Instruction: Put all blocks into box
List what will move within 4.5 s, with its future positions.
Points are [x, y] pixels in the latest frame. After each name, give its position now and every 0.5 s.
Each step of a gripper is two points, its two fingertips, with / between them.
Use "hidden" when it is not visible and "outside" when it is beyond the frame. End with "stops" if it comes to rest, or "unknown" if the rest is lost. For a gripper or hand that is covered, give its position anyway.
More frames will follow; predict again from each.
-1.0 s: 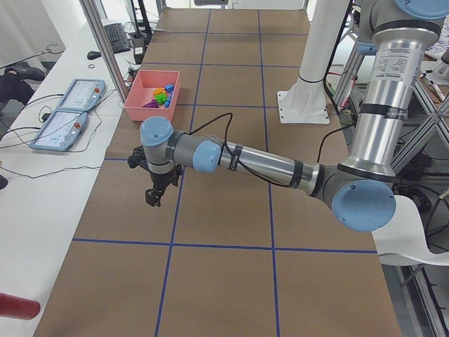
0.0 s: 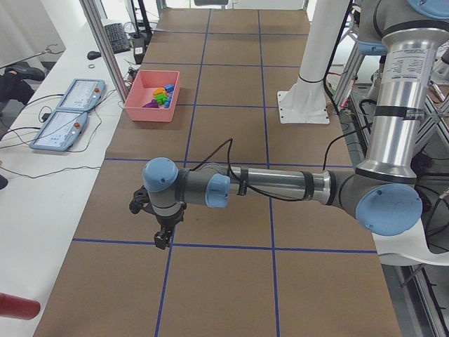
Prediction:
robot's left gripper: [167, 245]/[180, 221] [172, 246]/[183, 221] [185, 250]/[193, 224] [185, 248]/[192, 223] [185, 247]/[193, 222] stops

